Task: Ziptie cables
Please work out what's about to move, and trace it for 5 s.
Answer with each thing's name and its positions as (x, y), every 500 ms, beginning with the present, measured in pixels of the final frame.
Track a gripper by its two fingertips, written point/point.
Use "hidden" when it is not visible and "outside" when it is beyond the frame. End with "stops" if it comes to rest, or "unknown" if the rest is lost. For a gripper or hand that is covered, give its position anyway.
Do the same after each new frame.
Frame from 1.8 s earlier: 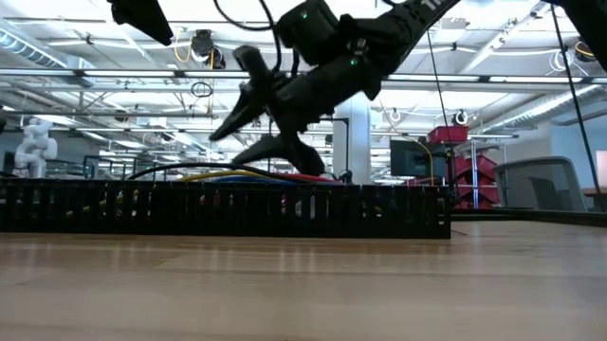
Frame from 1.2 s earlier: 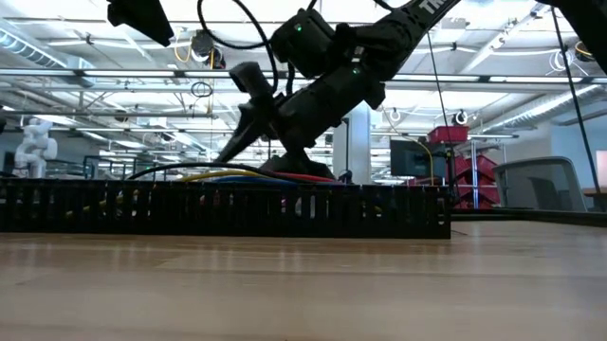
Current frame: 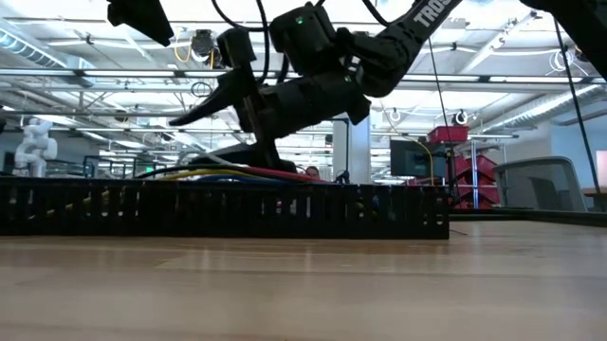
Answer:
black slotted cable duct: (218, 209) (207, 209) (209, 209) (209, 209) (209, 209) (209, 209) (209, 209) (247, 210) (294, 211) (290, 210) (287, 210)
bundle of multicolored cables: (223, 178) (194, 172) (194, 176) (194, 176) (194, 176) (194, 176) (194, 176) (235, 178) (281, 179) stops
robot's left gripper: (167, 43)/(170, 36) (167, 44)/(171, 38) (167, 44)/(171, 38) (167, 44)/(171, 38) (112, 83)/(114, 77) outside outside (6, 241)/(6, 241) (104, 221)/(104, 221) (147, 153)/(147, 153) (137, 99)/(137, 99)
robot's right gripper: (174, 126)/(188, 159) (152, 73)/(167, 113) (165, 127)/(186, 161) (160, 149)/(175, 171) (232, 129)/(242, 140) (323, 81)/(331, 86) (329, 70)/(337, 76) (328, 68)/(336, 75) (325, 63)/(332, 72) (297, 126)/(305, 134) (237, 179)/(250, 188)

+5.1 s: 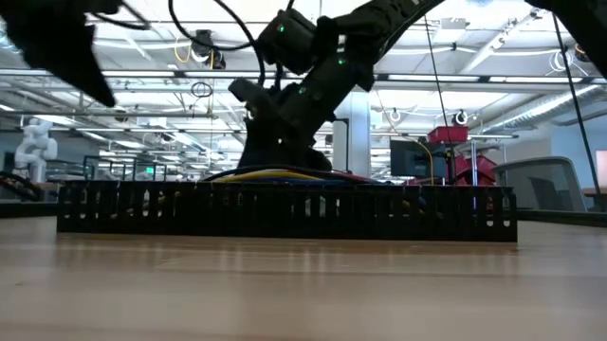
robot's left gripper: (117, 104)/(117, 104) (57, 187)/(57, 187) (70, 106)/(70, 105) (82, 162)/(63, 159) (75, 201)/(53, 204) (86, 178)/(64, 183) (81, 207)/(59, 212) (101, 203)/(92, 206) (104, 203)/(103, 203) (98, 204)/(95, 204) (100, 203)/(97, 204)
robot's right gripper: (236, 180)/(247, 188) (245, 187)/(245, 187) (243, 185)/(243, 185) (240, 181)/(240, 181) (241, 181)/(241, 181) (241, 181)/(241, 181) (241, 181)/(241, 181) (233, 176)/(233, 176) (228, 197)/(228, 197) (211, 179)/(213, 181) (219, 185)/(232, 194)

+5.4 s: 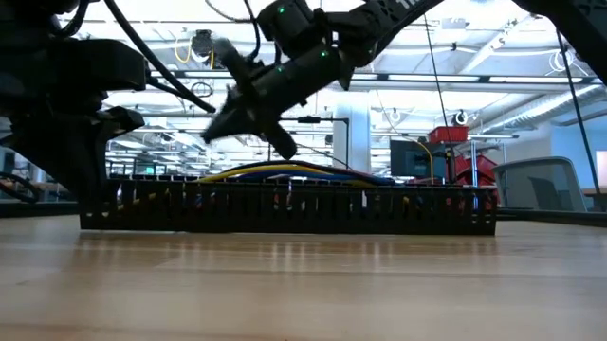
black slotted cable duct: (288, 207) (291, 207) (309, 205) (340, 211) (338, 209) (345, 210) (339, 209) (329, 208) (354, 203) (370, 196) (380, 190)
bundle of multicolored cables: (281, 177) (282, 176) (273, 170) (273, 167) (263, 158) (265, 169) (267, 169) (267, 169) (280, 161) (291, 149) (295, 141)
robot's left gripper: (98, 204)/(95, 204) (98, 204)/(95, 205) (102, 203)/(99, 203) (102, 202)/(100, 203) (93, 206)/(90, 207) (112, 206)/(109, 206) (112, 206)/(110, 207) (111, 206)/(109, 206) (130, 192)/(127, 193) (167, 172)/(164, 172) (164, 168)/(162, 168)
robot's right gripper: (204, 137)/(205, 139) (219, 213)/(219, 213) (190, 195)/(190, 195) (174, 174)/(174, 174) (161, 145)/(161, 145) (177, 172)/(177, 172) (205, 171)/(205, 171) (208, 170)/(208, 170) (206, 193)/(206, 193) (202, 203)/(202, 203) (201, 192)/(201, 192)

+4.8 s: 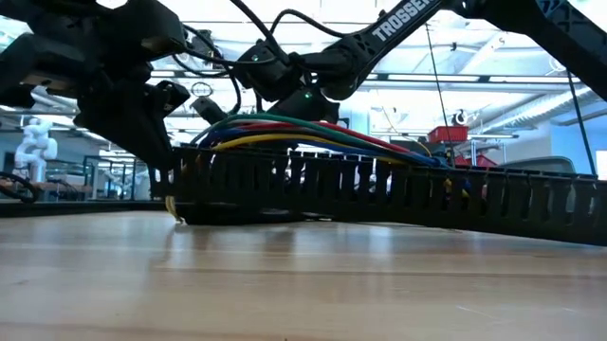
black slotted cable duct: (379, 191) (381, 189) (377, 187) (387, 186) (382, 188) (380, 187) (375, 191) (368, 199) (331, 199) stops
bundle of multicolored cables: (298, 142) (291, 138) (285, 137) (294, 137) (294, 139) (295, 138) (290, 144) (281, 156) (268, 162) stops
robot's left gripper: (172, 169)/(170, 169) (165, 163)/(163, 163) (176, 163)/(174, 163) (174, 162)/(172, 162) (171, 163)/(169, 163) (171, 162)/(169, 162) (146, 169)/(143, 169) (149, 182)/(148, 181) stops
robot's right gripper: (198, 198)/(198, 198) (187, 171)/(187, 171) (151, 127)/(151, 127) (162, 150)/(162, 150) (160, 129)/(160, 129) (156, 122)/(156, 122) (223, 111)/(223, 111) (371, 107)/(370, 109) (409, 139)/(400, 147) (378, 152)/(376, 156) (363, 148)/(358, 156)

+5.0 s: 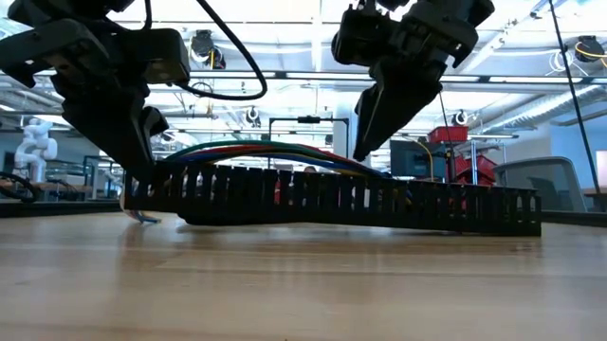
black slotted cable duct: (332, 199) (332, 199) (332, 199) (337, 199) (339, 198) (339, 198) (335, 198) (328, 198) (319, 199) (314, 202) (313, 202)
bundle of multicolored cables: (268, 162) (268, 162) (268, 162) (274, 163) (278, 165) (282, 169) (283, 174) (285, 179) (287, 185) (289, 190) (285, 188)
robot's left gripper: (150, 183)/(149, 182) (151, 183)/(149, 182) (151, 183)/(149, 182) (151, 183)/(149, 182) (151, 183)/(150, 182) (153, 182)/(151, 181) (150, 183)/(149, 182) (152, 182)/(151, 181) (140, 187)/(138, 186) (132, 191)/(130, 191) (133, 190)/(131, 190)
robot's right gripper: (363, 148)/(358, 156) (363, 156)/(356, 164) (362, 174)/(357, 179) (361, 176)/(360, 177) (357, 165)/(356, 166) (379, 176)/(379, 177) (378, 177)/(378, 178) (388, 181)/(389, 182) (409, 184)/(409, 184) (426, 187)/(425, 188) (400, 181)/(399, 183)

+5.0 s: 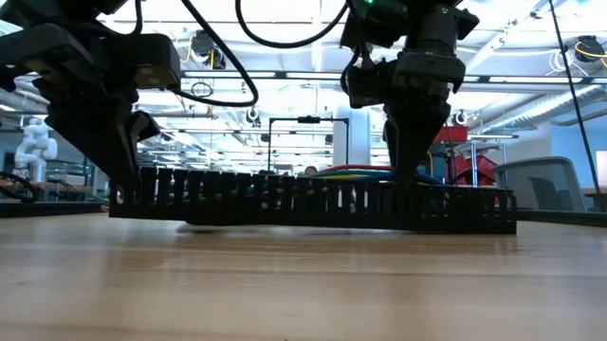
bundle of multicolored cables: (285, 188) (285, 188) (285, 189) (285, 189) (285, 189) (285, 189) (284, 193) (282, 201) (280, 206) (277, 210) (273, 213)
robot's left gripper: (133, 190)/(131, 190) (134, 190)/(132, 190) (129, 191)/(127, 190) (127, 191)/(125, 191) (127, 191)/(125, 191) (129, 191)/(127, 191) (129, 191)/(127, 191) (129, 191)/(128, 191) (130, 191)/(128, 191) (122, 193)/(119, 192) (129, 186)/(107, 172)
robot's right gripper: (400, 181)/(399, 183) (405, 182)/(404, 184) (421, 181)/(416, 188) (432, 171)/(424, 178) (406, 134)/(406, 139) (405, 167)/(405, 167) (400, 166)/(400, 166) (404, 202)/(404, 202) (391, 221)/(391, 221) (346, 128)/(348, 134) (316, 95)/(326, 119)

